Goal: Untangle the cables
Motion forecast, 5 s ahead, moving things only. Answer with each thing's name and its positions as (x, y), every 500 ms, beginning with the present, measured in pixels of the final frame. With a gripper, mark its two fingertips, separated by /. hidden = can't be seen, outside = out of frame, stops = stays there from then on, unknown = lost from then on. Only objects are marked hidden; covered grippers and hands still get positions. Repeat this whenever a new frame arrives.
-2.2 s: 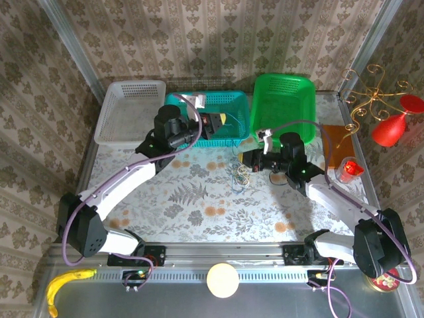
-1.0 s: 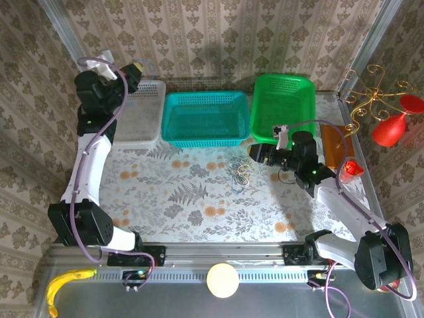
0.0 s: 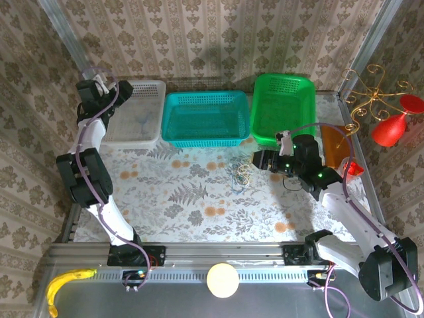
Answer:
blue cable: (142, 118) (144, 120) (147, 123) stops
white cable: (242, 176) (241, 177) (240, 177) (239, 177) (238, 176) (237, 176) (237, 175) (237, 174) (237, 174) (234, 170) (234, 158)
blue cable: (237, 180) (237, 180) (237, 181) (236, 181) (236, 181) (235, 182) (235, 182) (234, 182) (233, 182) (231, 182) (228, 183)
yellow cable: (244, 172) (244, 173) (243, 173) (242, 173) (241, 172) (239, 172) (239, 171) (239, 171) (238, 171) (235, 174) (235, 176)
thin white cable: (242, 178) (241, 178) (241, 178) (240, 178) (239, 178) (237, 178) (237, 177) (237, 177) (237, 177) (233, 178) (232, 181)
robot's left gripper: (119, 95)/(130, 85) (127, 86)/(144, 77) (179, 138)/(198, 135) (185, 144)/(204, 142) (200, 157)/(216, 157) (226, 159)/(236, 162) (229, 163)/(234, 165) (231, 166)/(235, 167) (235, 157)/(235, 157) (237, 148)/(238, 148) (235, 125)/(235, 125)
robot's right gripper: (252, 156)/(263, 158) (255, 158)/(268, 160) (248, 167)/(259, 169) (231, 169)/(236, 169) (242, 155)/(252, 156) (254, 163)/(265, 165) (255, 164)/(266, 166) (255, 164)/(266, 166) (248, 162)/(259, 164) (234, 159)/(245, 160) (232, 167)/(242, 169)

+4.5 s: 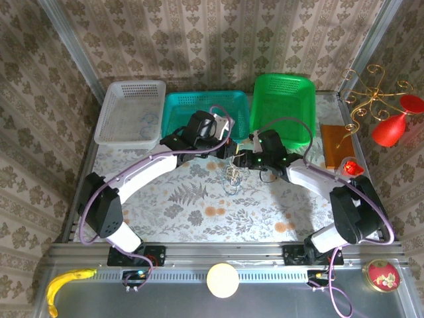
white cable: (234, 170) (234, 158) (234, 146) (235, 135) (236, 125) (233, 104) (213, 91) (195, 87) (210, 115) (213, 121) (214, 121)
blue cable: (231, 182) (228, 183) (225, 184) (224, 185) (224, 185) (222, 185) (222, 185) (222, 184) (222, 184) hidden hidden
thin white cable: (233, 178) (232, 181) (231, 184) (231, 185) (231, 185) (229, 185) (229, 185) (229, 184) (229, 184) hidden hidden
robot's left gripper: (237, 148)/(238, 148) (235, 124)/(235, 124) (229, 116)/(229, 116) (228, 116)/(229, 116) (229, 107)/(229, 107) (227, 73)/(227, 73) (204, 57)/(204, 57) (186, 63)/(187, 63) (185, 85)/(194, 83) (182, 89)/(199, 87) (180, 146)/(198, 145)
robot's right gripper: (234, 159)/(244, 160) (232, 168)/(242, 169) (238, 166)/(248, 167) (241, 154)/(253, 154) (226, 155)/(236, 154) (229, 168)/(238, 168) (230, 165)/(242, 166) (238, 142)/(252, 143) (243, 140)/(257, 142) (240, 153)/(254, 155) (230, 183)/(240, 182)

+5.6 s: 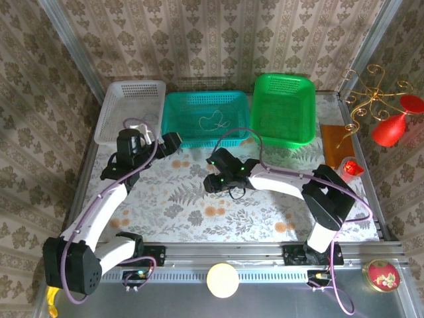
yellow cable: hidden hidden hidden (217, 195) hidden hidden (228, 167) stops
robot's left gripper: (160, 144)/(178, 137) (152, 143)/(169, 134) (152, 143)/(169, 134) (152, 142)/(169, 133) (157, 142)/(173, 133) (183, 148)/(195, 144) (203, 159)/(215, 158) (210, 159)/(221, 159) (218, 161)/(219, 161) (217, 165)/(217, 165) (204, 158)/(214, 158)
robot's right gripper: (208, 186)/(214, 185) (213, 192)/(220, 189) (211, 189)/(218, 187) (216, 187)/(216, 187) (209, 176)/(210, 176) (222, 161)/(223, 161) (226, 150)/(226, 150) (225, 150)/(226, 150) (226, 148)/(226, 148) (233, 136)/(233, 136) (234, 143)/(234, 144)

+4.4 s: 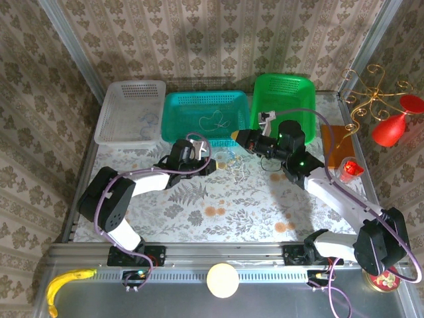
blue cable: (233, 156) (233, 156) (234, 157) (234, 157) (234, 157) (237, 154) (241, 153) stops
robot's left gripper: (217, 164)/(217, 164) (207, 160)/(215, 160) (208, 159)/(218, 162) (228, 156)/(237, 161) (234, 155)/(238, 157) (232, 148)/(233, 148) (229, 142)/(230, 142) (221, 145)/(228, 146) (214, 146)/(229, 149) (207, 145)/(221, 147) (204, 145)/(219, 147)
robot's right gripper: (233, 135)/(233, 135) (234, 144)/(235, 144) (234, 143)/(234, 144) (234, 144)/(234, 144) (234, 144)/(234, 144) (236, 140)/(241, 144) (244, 149)/(251, 153) (261, 165)/(270, 169) (262, 157)/(270, 160) (258, 160)/(266, 162) (260, 160)/(265, 161)

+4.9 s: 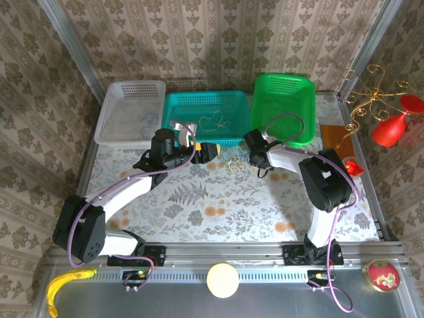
blue cable: (242, 154) (244, 156) (245, 158) (246, 163) (241, 164) (235, 158) stops
yellow cable: (235, 165) (235, 166) (235, 166) (232, 169) (231, 171) (234, 171) (237, 173) stops
robot's left gripper: (204, 145)/(219, 147) (204, 145)/(219, 146) (204, 144)/(218, 146) (203, 145)/(218, 146) (205, 147)/(220, 148) (210, 152)/(222, 153) (220, 154)/(228, 157) (231, 147)/(237, 151) (235, 146)/(240, 150) (233, 147)/(240, 151) (227, 147)/(234, 152)
robot's right gripper: (260, 160)/(265, 161) (262, 164)/(266, 165) (263, 164)/(265, 165) (266, 170)/(267, 170) (264, 167)/(265, 167) (244, 139)/(244, 139) (242, 138)/(243, 138) (240, 140)/(241, 140) stops

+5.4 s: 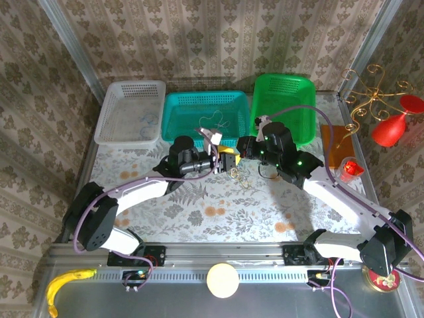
blue cable: (235, 159) (235, 159) (238, 158) (234, 152) (235, 144) (232, 130) (227, 126) (222, 122) (214, 119) (217, 122) (217, 122)
yellow cable: (238, 176) (238, 176) (236, 175) (228, 173) (232, 172) (229, 170) (230, 171) (231, 173) (227, 176) stops
robot's left gripper: (234, 151)/(240, 156) (240, 149)/(245, 152) (240, 145)/(240, 145) (237, 136)/(237, 136) (239, 127)/(239, 127) (229, 105)/(230, 105) (223, 99)/(223, 99) (223, 104)/(223, 104) (216, 95)/(216, 95) (217, 100)/(217, 100) (217, 102)/(217, 101)
robot's right gripper: (238, 142)/(238, 142) (238, 142)/(238, 142) (248, 137)/(258, 140) (233, 160)/(246, 158) (230, 155)/(235, 155) (233, 166)/(242, 166) (233, 166)/(244, 166) (229, 156)/(230, 156) (234, 174)/(240, 174) (233, 147)/(245, 146) (227, 124)/(238, 123)

